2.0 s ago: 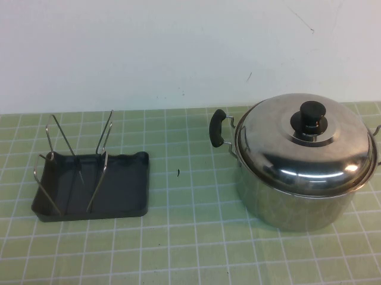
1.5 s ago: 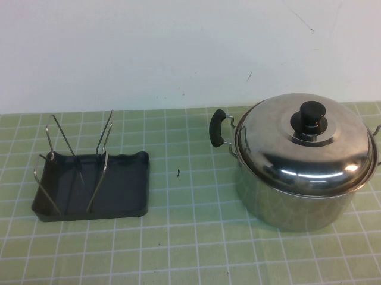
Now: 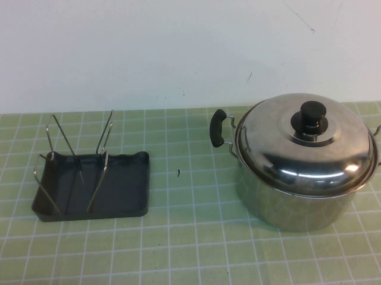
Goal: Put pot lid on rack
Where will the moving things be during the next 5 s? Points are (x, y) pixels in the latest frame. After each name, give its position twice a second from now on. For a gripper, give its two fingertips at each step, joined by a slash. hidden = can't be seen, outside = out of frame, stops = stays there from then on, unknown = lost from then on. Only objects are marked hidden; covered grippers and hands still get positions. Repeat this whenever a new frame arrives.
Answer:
steel pot lid with black knob: (305, 144) (305, 144) (305, 144) (305, 144) (312, 139) (330, 124) (348, 110) (322, 120) (254, 132) (227, 130) (220, 125)
robot's left gripper: outside outside outside outside outside outside outside (12, 272)/(12, 272) (17, 242)/(17, 242) (84, 172)/(94, 167) (110, 129)/(121, 121)
robot's right gripper: outside outside outside (309, 117)/(339, 105) (290, 116)/(318, 106) (298, 96)/(317, 88) (355, 49)/outside (340, 65)/(365, 55) (249, 82)/(269, 68) (229, 69)/(247, 51) (229, 63)/(246, 43)

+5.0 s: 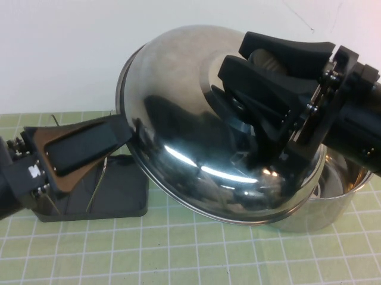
steel pot lid with black knob: (220, 125) (217, 125) (220, 134) (192, 121) (165, 118) (101, 76) (96, 86) (88, 106) (90, 119) (80, 138) (71, 146)
robot's left gripper: (110, 129)/(121, 121) (117, 85)/(127, 75) (182, 115)/(195, 106) (187, 110)/(192, 103) (184, 113)/(187, 111) (117, 68)/(122, 67) (118, 93)/(124, 95) (117, 116)/(123, 118) (120, 122)/(126, 124) (106, 124)/(137, 132) (49, 75)/(54, 76)
robot's right gripper: (229, 63)/(246, 43) (226, 67)/(243, 46) (222, 74)/(239, 51) (218, 84)/(235, 60) (211, 99)/(237, 62) (269, 92)/(303, 42) (281, 119)/(306, 72) (288, 115)/(314, 73) (294, 110)/(321, 70) (295, 109)/(321, 70) (324, 87)/(343, 64)

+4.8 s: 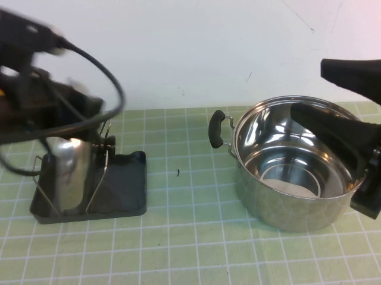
robot's left gripper: (81, 94)/(106, 103) outside outside outside stops
robot's right gripper: (295, 108)/(321, 71) outside outside outside outside outside outside outside outside stops

